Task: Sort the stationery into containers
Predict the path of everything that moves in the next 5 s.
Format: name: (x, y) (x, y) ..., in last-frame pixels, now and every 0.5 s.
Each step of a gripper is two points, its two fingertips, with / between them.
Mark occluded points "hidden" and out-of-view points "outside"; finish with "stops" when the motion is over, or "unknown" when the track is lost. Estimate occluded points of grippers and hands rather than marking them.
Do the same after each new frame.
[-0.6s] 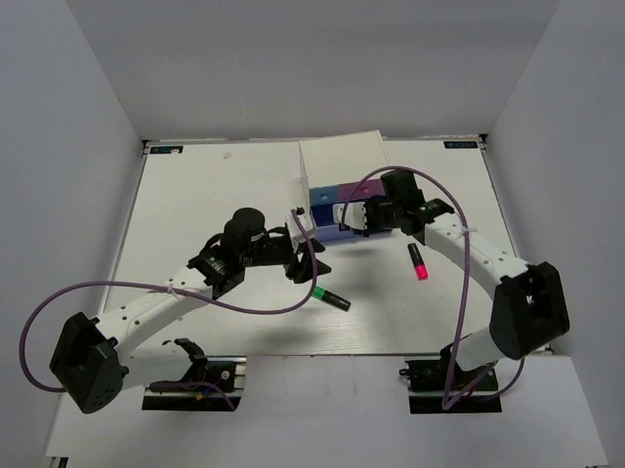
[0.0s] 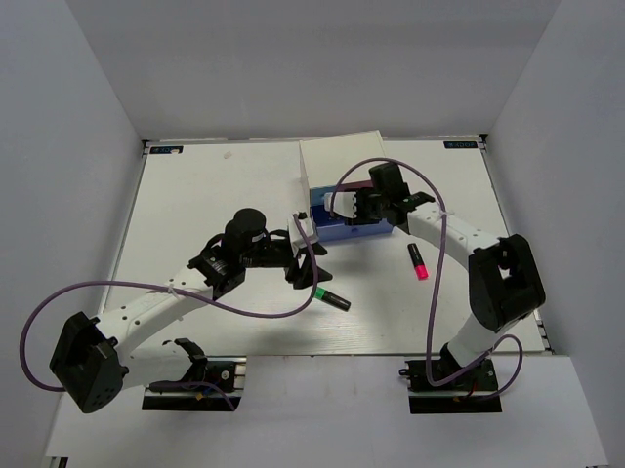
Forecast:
green-capped black highlighter: (332, 298) (332, 298) (332, 298) (332, 293) (332, 281) hidden (343, 218) hidden (339, 214) stops
robot's left gripper: (328, 253)/(333, 277) (331, 272)/(331, 294) (335, 283)/(333, 307) (337, 282)/(336, 303) (337, 285)/(336, 294) (357, 238)/(358, 248) (357, 202)/(359, 212) (348, 191)/(356, 214) (301, 190)/(327, 207) (264, 216)/(295, 228) (256, 213)/(289, 224)
robot's right gripper: (357, 213)/(357, 199) (379, 205)/(379, 205) (398, 225)/(406, 216) (406, 232)/(416, 223) (412, 235)/(425, 223) (420, 236)/(437, 224) (423, 237)/(440, 225) (424, 239)/(443, 226) (418, 260)/(434, 250) (407, 262)/(423, 253) (410, 260)/(423, 254)

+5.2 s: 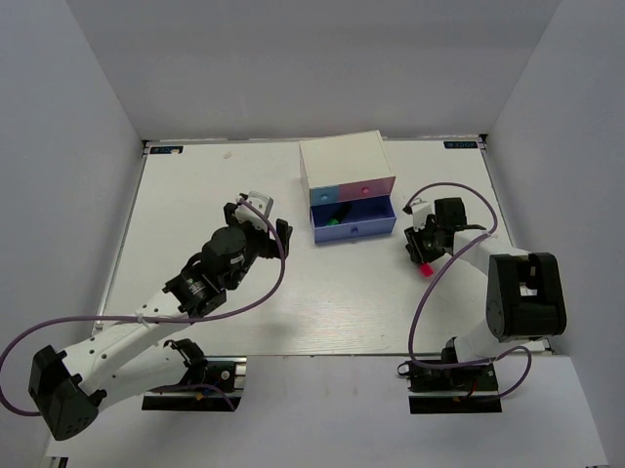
pink-capped black highlighter: (420, 259) (421, 245) hidden hidden hidden hidden hidden hidden hidden hidden hidden
wide blue drawer: (353, 218) (353, 218) (353, 218) (353, 218) (353, 218) (352, 218) (350, 209) (348, 201) stops
robot's right gripper: (412, 258)/(420, 254) (407, 236)/(412, 229) (372, 222)/(373, 213) (357, 211)/(357, 200) (353, 209)/(353, 209) (350, 232)/(350, 232) (346, 215)/(346, 215) (344, 204)/(344, 204) (352, 211)/(357, 200) (393, 196)/(393, 196) (399, 169)/(399, 169)

